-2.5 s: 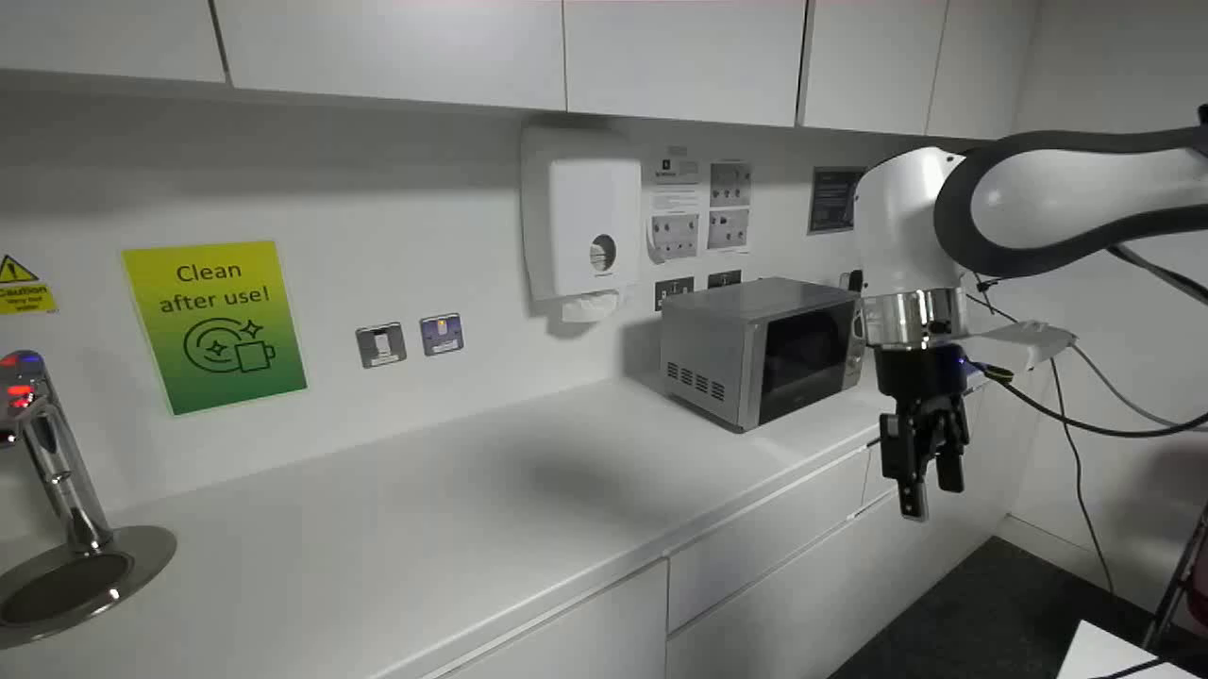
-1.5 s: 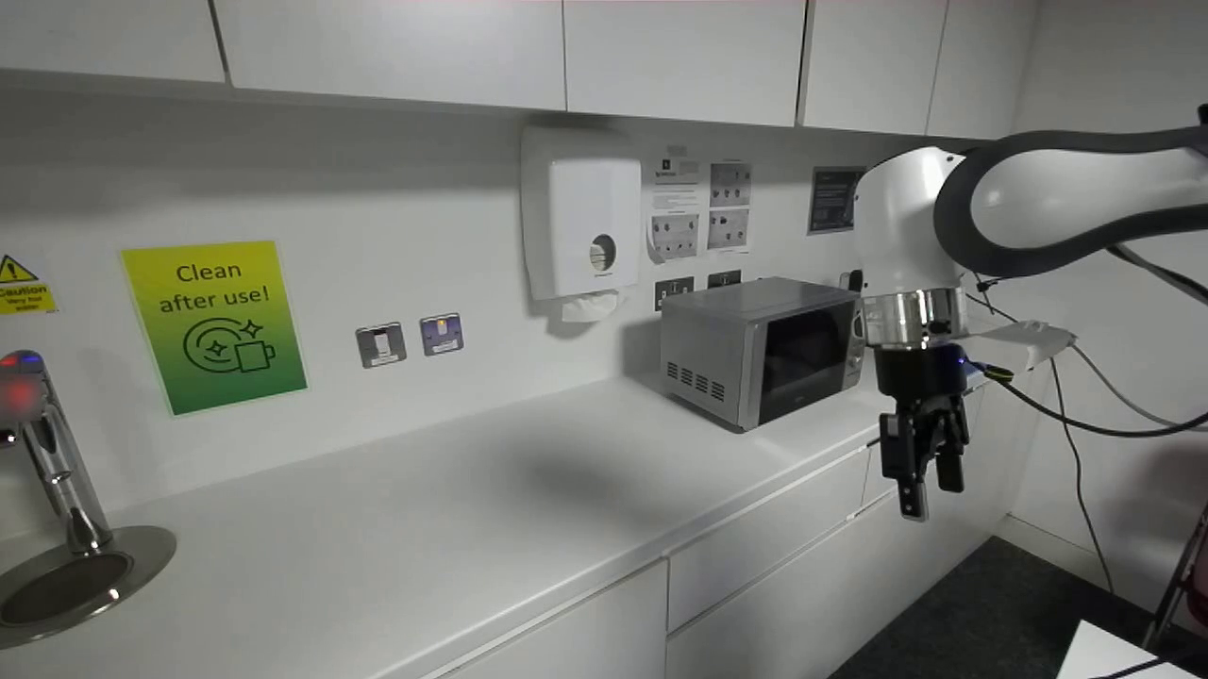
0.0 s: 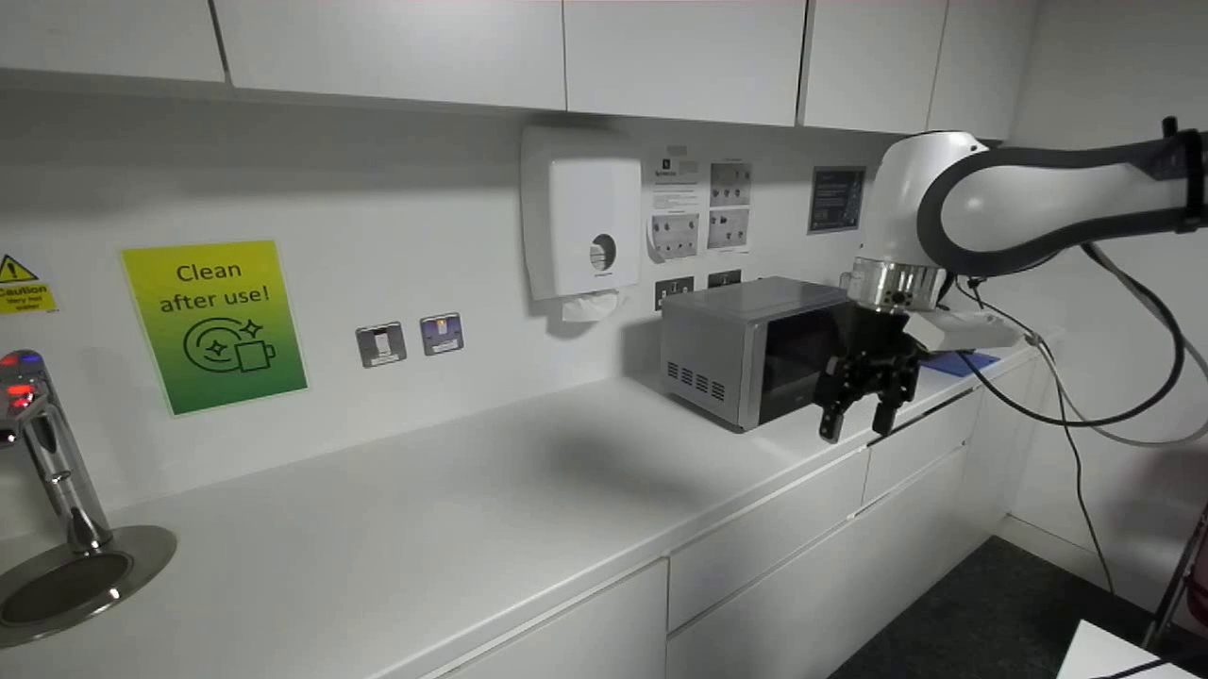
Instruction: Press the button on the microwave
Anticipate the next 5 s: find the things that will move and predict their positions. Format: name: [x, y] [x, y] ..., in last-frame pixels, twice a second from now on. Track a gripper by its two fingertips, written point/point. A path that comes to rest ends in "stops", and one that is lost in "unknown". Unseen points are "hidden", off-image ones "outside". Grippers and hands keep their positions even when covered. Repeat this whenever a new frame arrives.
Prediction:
gripper: [878, 435]/[830, 444] [879, 390]/[826, 379] [878, 390]/[822, 372] [879, 389]/[823, 372] [899, 352]/[854, 322] [902, 333]/[874, 296] [894, 346]/[865, 311] [891, 346]/[864, 311] [887, 339]/[874, 300] [889, 326]/[881, 289] [894, 349]/[878, 317]

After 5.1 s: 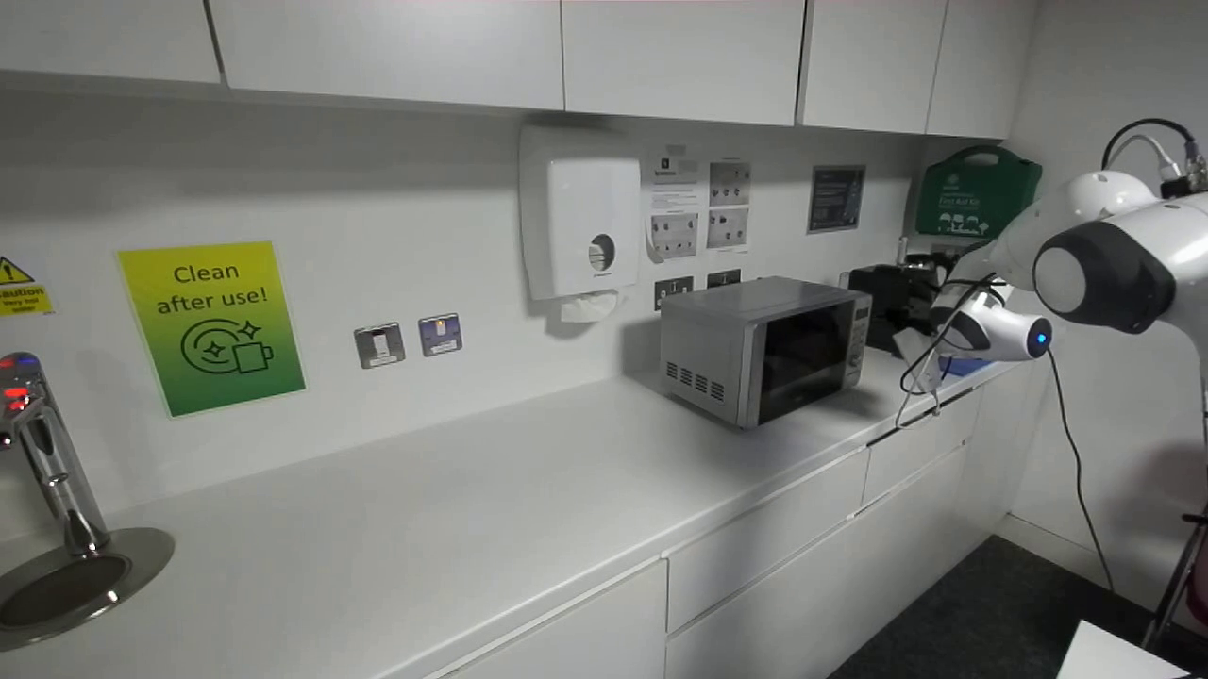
gripper: [893, 352]/[877, 321] [891, 358]/[874, 328] [890, 358]/[873, 328] [890, 356]/[879, 324] [886, 344]/[883, 328] [872, 343]/[872, 343] [869, 342]/[869, 342] [865, 343]/[865, 343] stops

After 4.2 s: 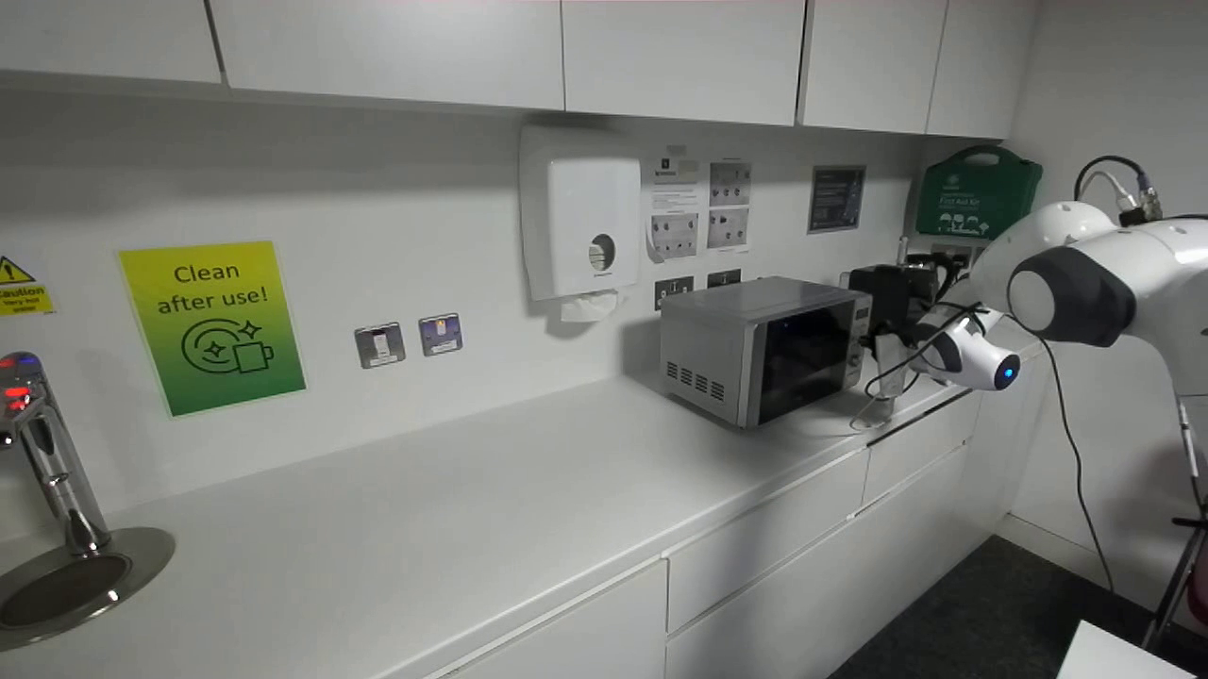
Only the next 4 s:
gripper: [860, 342]/[860, 342] [858, 341]/[858, 341] [858, 343]/[858, 343] [858, 344]/[858, 344] [858, 344]/[858, 344] [863, 344]/[863, 344] [901, 348]/[901, 348] [957, 392]/[957, 392] [980, 433]/[980, 433]

